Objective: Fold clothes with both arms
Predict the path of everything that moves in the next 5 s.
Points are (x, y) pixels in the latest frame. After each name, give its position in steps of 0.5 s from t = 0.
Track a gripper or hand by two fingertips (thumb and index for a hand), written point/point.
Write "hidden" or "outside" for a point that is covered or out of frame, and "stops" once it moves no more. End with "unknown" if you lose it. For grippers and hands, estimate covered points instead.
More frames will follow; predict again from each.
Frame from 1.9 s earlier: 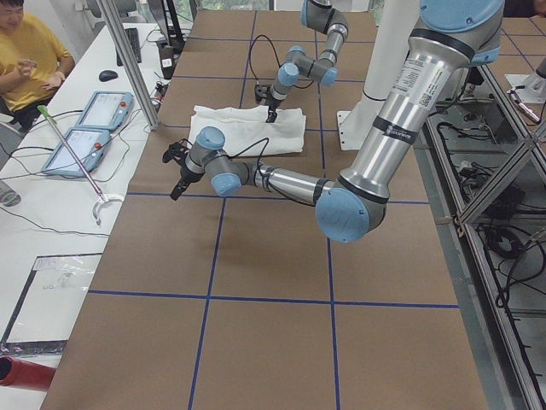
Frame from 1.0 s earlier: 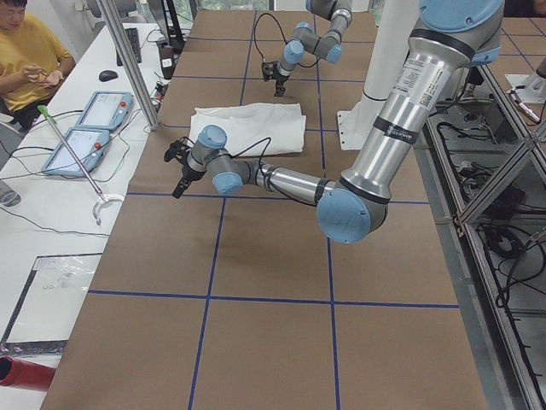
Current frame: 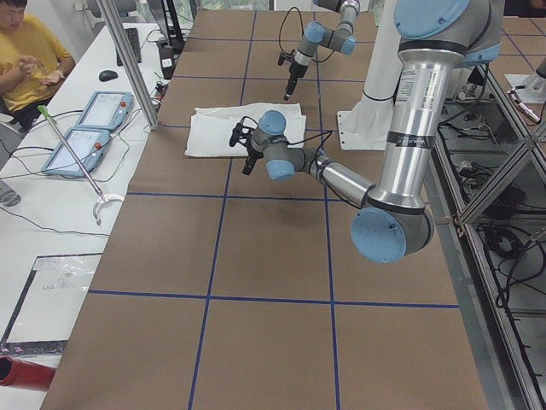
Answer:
human hand on the left: (36, 59)/(42, 65) (36, 58)/(42, 64) (36, 58)/(42, 63) (34, 57)/(40, 62) (31, 58)/(37, 62) (29, 62)/(35, 67) (28, 68)/(34, 74) (27, 72)/(33, 80) (29, 72)/(35, 77) (31, 71)/(37, 75) (30, 69)/(36, 73)
human hand on the right: (46, 77)/(40, 82) (46, 69)/(40, 75) (47, 61)/(39, 69) (44, 58)/(37, 66) (39, 59)/(32, 66) (37, 60)/(31, 66) (37, 59)/(31, 64) (37, 59)/(32, 64) (39, 63)/(34, 67) stops
robot's left gripper: (245, 172)/(252, 153) (284, 162)/(286, 143) (303, 152)/(302, 137) (300, 152)/(300, 138) (294, 153)/(294, 140) (295, 153)/(295, 142) (295, 147)/(295, 145) stops
robot's right gripper: (285, 101)/(287, 92) (292, 101)/(295, 94) (293, 102)/(296, 94) (293, 102)/(296, 95) (295, 103)/(297, 95) (295, 104)/(298, 96) (298, 105)/(301, 98) (303, 111)/(310, 107) (300, 113)/(309, 109) (296, 117)/(304, 112) (295, 120)/(303, 115)

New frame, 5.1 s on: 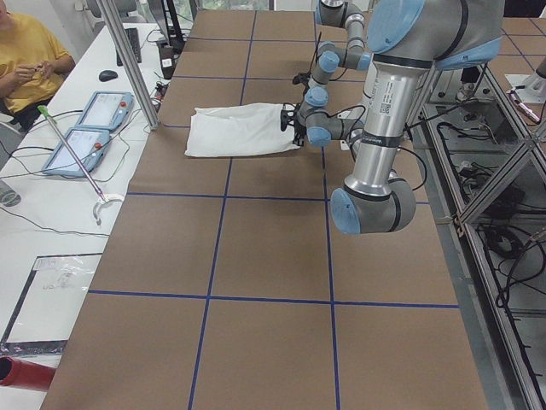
white cloth garment: (246, 130) (246, 130) (253, 131) (262, 132) (268, 133) (262, 135) (257, 138) (251, 140) stops
human hand on the right: (40, 65)/(35, 69) (36, 58)/(30, 59) (35, 58)/(28, 60) (34, 58)/(28, 62) (34, 60)/(28, 65) (42, 66)/(35, 71) (45, 70)/(39, 74) (45, 71)/(40, 76) (39, 63)/(32, 67) (35, 59)/(27, 61) (38, 64)/(31, 67)
robot's left gripper: (294, 143)/(294, 143) (294, 143)/(294, 143) (297, 134)/(297, 134) (313, 108)/(313, 108) (295, 111)/(295, 111) (258, 124)/(258, 123) (234, 141)/(234, 141) (220, 149)/(223, 142) (212, 155)/(223, 141) stops
robot's right gripper: (295, 120)/(303, 116) (297, 120)/(300, 118) (298, 111)/(298, 111) (313, 83)/(313, 83) (297, 85)/(298, 85) (270, 94)/(270, 94) (250, 107)/(250, 107) (237, 113)/(243, 108) (240, 121)/(250, 111) (235, 127)/(244, 117) (231, 126)/(238, 114)

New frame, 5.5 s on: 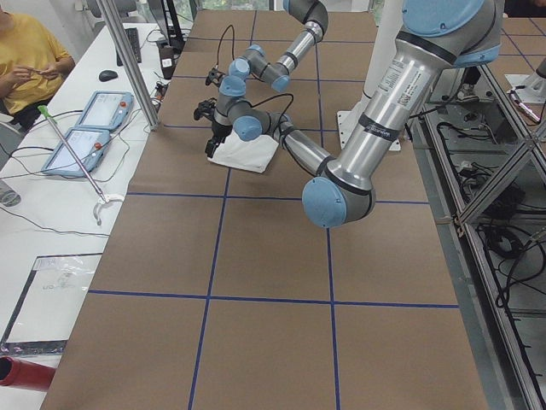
robot's left gripper: (210, 157)/(222, 144) (211, 155)/(223, 141) (192, 183)/(211, 169) (194, 264)/(214, 240) (228, 292)/(239, 263) (234, 294)/(244, 264) (236, 299)/(245, 269) (239, 302)/(248, 272) (246, 308)/(254, 277) stops
robot's right gripper: (216, 110)/(223, 98) (215, 94)/(220, 82) (223, 51)/(223, 41) (246, 20)/(243, 12) (266, 7)/outside (277, 8)/(273, 1) stops

